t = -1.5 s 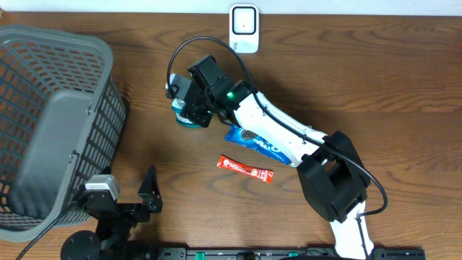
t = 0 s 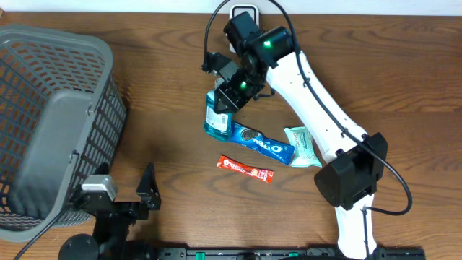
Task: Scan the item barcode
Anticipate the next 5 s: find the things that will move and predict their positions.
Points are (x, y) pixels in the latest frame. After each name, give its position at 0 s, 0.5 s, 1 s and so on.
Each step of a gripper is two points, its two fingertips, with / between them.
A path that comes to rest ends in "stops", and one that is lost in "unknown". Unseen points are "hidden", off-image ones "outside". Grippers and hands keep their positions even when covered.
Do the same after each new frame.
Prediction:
teal mouthwash bottle: (219, 112) (219, 110) (219, 108) (226, 110) (234, 111) (257, 61) (264, 33) (262, 12) (250, 12) (252, 16) (254, 16)
robot's left gripper: (107, 164)/(149, 164) (113, 147)/(153, 148) (124, 149)/(160, 149) stops
robot's right gripper: (217, 110)/(224, 104) (218, 107)/(225, 101) (219, 106)/(226, 100) (219, 122)/(225, 118) (235, 107)/(241, 102) (253, 55)/(262, 48) (261, 19)/(270, 13) (253, 4)/outside (241, 14)/(247, 9) stops

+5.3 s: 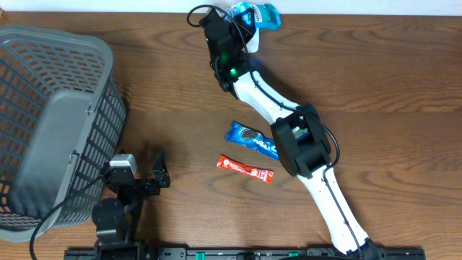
teal mouthwash bottle: (255, 15) (333, 25) (392, 65) (438, 124) (457, 147) stops
robot's right gripper: (248, 15)/(253, 9) (318, 15)/(323, 11) (377, 45)/(381, 39) (443, 115)/(452, 113) (452, 128)/outside (366, 61)/(400, 77) (284, 88)/(320, 95) (258, 102)/(293, 90) (253, 141)/(278, 119) (253, 149)/(264, 136) (260, 150)/(261, 150)

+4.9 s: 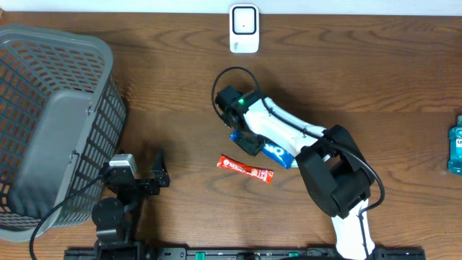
blue Oreo pack: (261, 147) (245, 123) (223, 101) (193, 84) (179, 89) (179, 87) (183, 77) (196, 64) (221, 43) (230, 33) (227, 33)
robot's right gripper: (262, 147)/(262, 146) (239, 134)/(239, 134) (218, 96)/(218, 96) (185, 89)/(185, 89) (172, 94)/(172, 94) (172, 84)/(172, 84) (172, 82)/(172, 82) (187, 63)/(187, 63) (221, 31)/(222, 31) (233, 23)/(233, 24) (229, 17)/(229, 18)

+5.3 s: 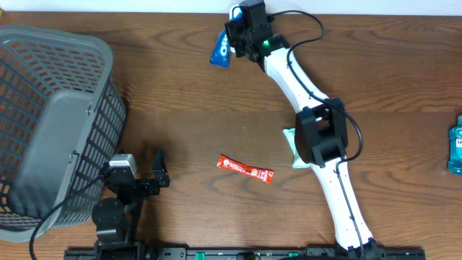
blue Oreo pack: (228, 38) (323, 46) (427, 97) (432, 116) (436, 134) stops
mint green packet: (302, 147) (302, 147) (302, 147) (302, 147) (302, 147) (302, 147) (302, 147) (303, 150) (298, 150) (250, 137) (219, 130)
robot's right gripper: (229, 29)/(229, 29) (328, 42)/(328, 43) (434, 89)/(434, 89) (440, 113)/outside (351, 79)/(390, 91) (291, 139)/(324, 136) (278, 148)/(304, 146) (297, 150)/(316, 146) (310, 156)/(312, 155) (237, 139)/(238, 138) (220, 136)/(220, 136)

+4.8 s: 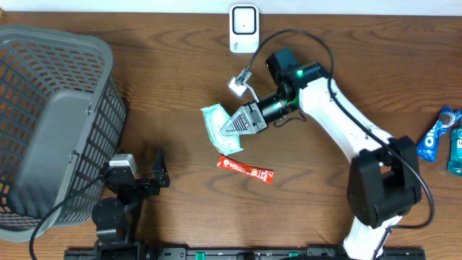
mint green packet: (221, 129) (217, 131) (224, 125) (233, 85) (240, 16) hidden hidden (383, 59) (401, 78) (430, 108) (430, 108)
robot's right gripper: (222, 133)/(222, 132) (219, 133)/(219, 133) (226, 126)/(226, 126) (231, 74)/(232, 74) (239, 18)/(240, 18) (238, 15)/(239, 14) (253, 21)/(254, 20) (344, 43)/(345, 42) (426, 89)/(427, 89) (412, 88)/(445, 102) (317, 66)/(354, 61)

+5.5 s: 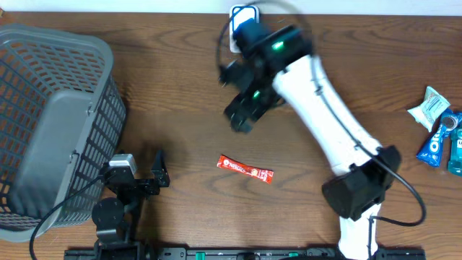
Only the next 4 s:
red Nescafe sachet: (245, 169) (245, 169) (245, 170) (240, 174) (232, 165) (228, 145) (232, 139) (246, 116) (257, 90)
robot's right gripper: (236, 129)/(262, 104) (231, 170)/(250, 143) (235, 182)/(249, 158) (246, 182)/(246, 182) (226, 160)/(226, 160) (223, 143)/(223, 143) (222, 137)/(222, 137) (252, 116)/(252, 116) (260, 58)/(260, 58)

